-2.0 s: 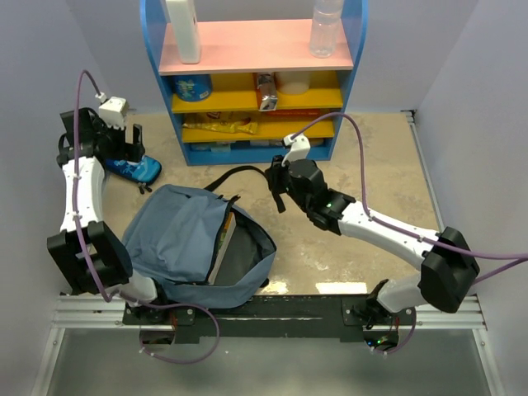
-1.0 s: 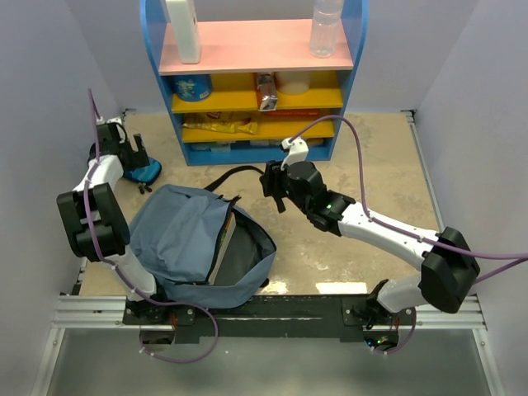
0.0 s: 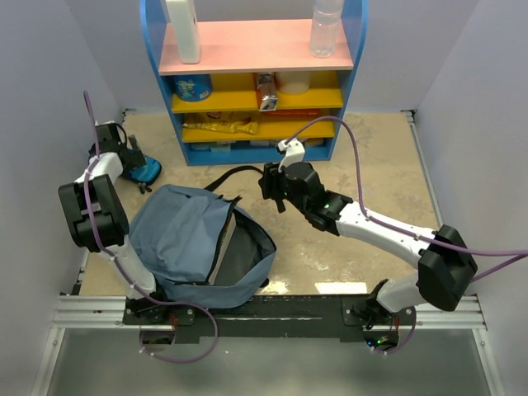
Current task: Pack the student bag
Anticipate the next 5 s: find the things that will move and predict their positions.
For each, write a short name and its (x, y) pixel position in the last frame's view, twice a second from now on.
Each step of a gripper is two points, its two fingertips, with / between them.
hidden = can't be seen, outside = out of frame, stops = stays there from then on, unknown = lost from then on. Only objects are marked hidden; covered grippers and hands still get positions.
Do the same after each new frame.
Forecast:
blue pencil case: (132, 166) (132, 166) (132, 166) (132, 166) (132, 166) (132, 165) (131, 164) (131, 163) (143, 158) (150, 159) (185, 140)
robot's left gripper: (112, 174)/(138, 165) (96, 156)/(121, 145) (94, 166)/(121, 158) (101, 172)/(128, 165) (124, 169)/(151, 167) (132, 174)/(159, 172) (129, 187)/(157, 187) (137, 188)/(154, 188) (143, 187)/(147, 187) (147, 180)/(147, 180) (162, 134)/(162, 134)
robot's right gripper: (260, 181)/(274, 177) (259, 182)/(272, 178) (259, 182)/(272, 178) (261, 185)/(273, 182) (262, 186)/(273, 183) (263, 187)/(274, 184) (263, 185)/(273, 183) (264, 185)/(272, 183) (265, 182)/(272, 181) (267, 181)/(272, 180) (276, 173)/(281, 172)

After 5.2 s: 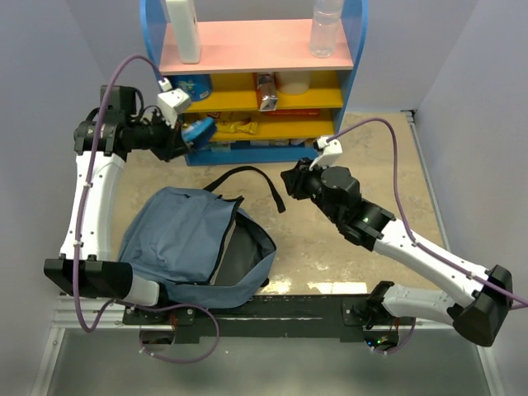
blue pencil case: (197, 134) (249, 197) (262, 192) (263, 193) (267, 196) (287, 197) (293, 208) (282, 211) (275, 206) (271, 204) (264, 214)
blue-grey backpack: (198, 247) (198, 247) (198, 247) (198, 247) (198, 247) (198, 247) (198, 247) (211, 239) (221, 235) (220, 240) (219, 245)
colourful book: (216, 247) (216, 247) (216, 247) (216, 247) (216, 247) (216, 247) (216, 247) (226, 235) (235, 229) (237, 234) (238, 237)
robot's left gripper: (189, 149)/(190, 149) (228, 176)/(228, 176) (247, 175)/(247, 175) (250, 178)/(251, 178) (250, 179)/(251, 182) (230, 187)/(239, 215) (233, 203)/(242, 232) (226, 196)/(226, 197) (234, 195)/(234, 196) (237, 201)/(237, 202) (237, 202)/(237, 204)
robot's right gripper: (282, 173)/(288, 172) (274, 195)/(294, 188) (274, 214)/(294, 188) (262, 206)/(281, 177) (259, 192)/(263, 184) (288, 191)/(296, 182) (297, 202)/(306, 194) (287, 204)/(294, 197) (282, 196)/(290, 190) (273, 196)/(282, 190) (259, 213)/(268, 206)

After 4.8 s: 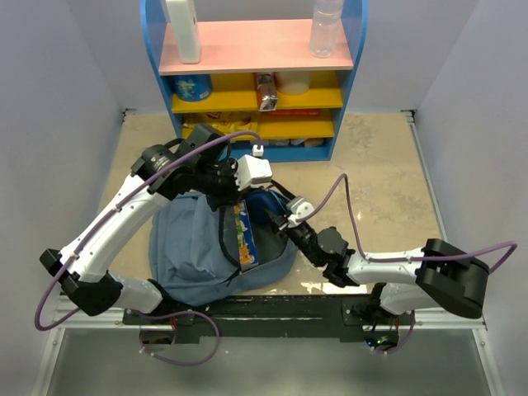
blue pencil case: (265, 207) (264, 223) (264, 236) (266, 238) hidden hidden hidden hidden hidden hidden hidden
robot's left gripper: (238, 201)/(238, 202) (239, 201)/(239, 203) (241, 203)/(241, 204) (262, 186)/(266, 217) (218, 196)/(227, 226) (212, 201)/(221, 231) (188, 184)/(205, 210) (185, 184)/(203, 210) (186, 185)/(203, 211) (191, 190)/(206, 217) (210, 216)/(211, 250)
robot's right gripper: (262, 206)/(270, 199) (245, 259)/(265, 235) (260, 236)/(264, 232) (257, 256)/(269, 242) (253, 307)/(269, 281) (232, 303)/(242, 274) (224, 293)/(230, 266) (223, 290)/(226, 278) (219, 281)/(219, 280) (223, 270)/(223, 270) (239, 269)/(239, 269)

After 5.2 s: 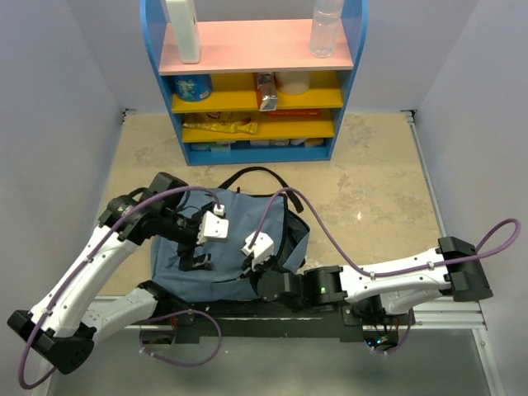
blue-grey backpack: (225, 244) (227, 246) (228, 247) (229, 248) (230, 248) (231, 248) (231, 248) (229, 237) (233, 220) stops
robot's left gripper: (219, 234)/(214, 268) (232, 251)/(224, 283) (244, 256)/(235, 287) (253, 261)/(245, 292) (260, 274)/(258, 287) (261, 275)/(261, 275) (253, 289)/(253, 289) (237, 278)/(237, 279) (219, 233)/(210, 250) (270, 234)/(260, 267) (280, 234)/(281, 264)
robot's right gripper: (243, 264)/(243, 264) (255, 264)/(255, 264) (268, 265)/(268, 265) (273, 266)/(273, 266) (282, 262)/(282, 262) (300, 246)/(300, 246) (309, 212)/(309, 212) (310, 196)/(310, 196) (306, 215)/(306, 215) (292, 234)/(292, 234) (302, 234)/(302, 234)

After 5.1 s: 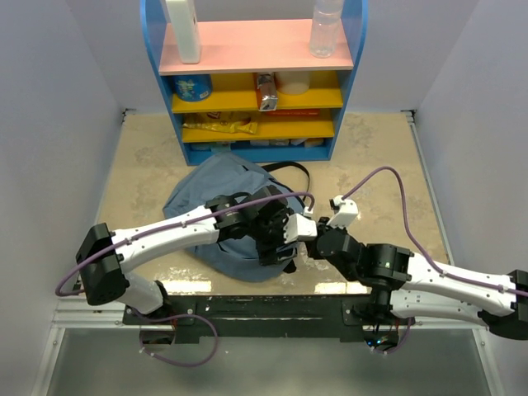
blue-grey backpack: (234, 218) (234, 218) (233, 221) (233, 229) (235, 235) (238, 225) stops
robot's left gripper: (281, 238)/(282, 263) (282, 255)/(282, 255) (280, 266)/(280, 266) (269, 280)/(269, 280) (243, 308)/(243, 308) (255, 267)/(255, 267) stops
robot's right gripper: (303, 235)/(303, 235) (308, 233)/(308, 233) (306, 216)/(306, 216) (298, 214)/(298, 214) (311, 188)/(311, 188) (291, 234)/(305, 228) (293, 235)/(304, 228) (274, 250)/(284, 239) (274, 246)/(281, 239) (287, 239)/(287, 239) (303, 229)/(303, 229)

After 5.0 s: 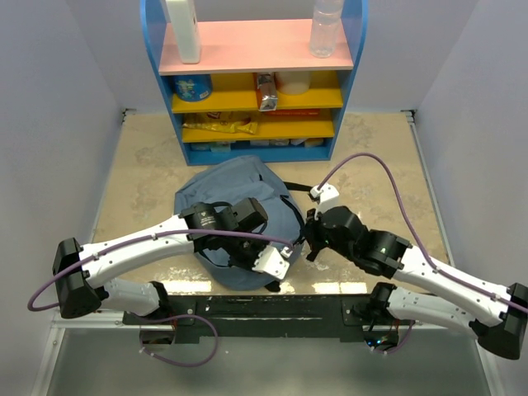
robot's left gripper: (258, 269)/(258, 269) (254, 280)/(254, 280) (254, 275)/(251, 279) (282, 213)/(279, 249) (292, 213)/(301, 245) (269, 207)/(284, 235) (279, 219)/(293, 244) (281, 219)/(295, 244) (288, 239)/(288, 239) (292, 263)/(292, 263) (290, 266)/(288, 278)
robot's right gripper: (303, 229)/(303, 229) (306, 203)/(306, 203) (285, 192)/(285, 192) (298, 201)/(298, 201) (303, 201)/(303, 201) (297, 198)/(297, 198) (297, 194)/(297, 194) (296, 194)/(296, 194) (298, 195)/(298, 195) (298, 203)/(298, 203) (298, 201)/(298, 201)

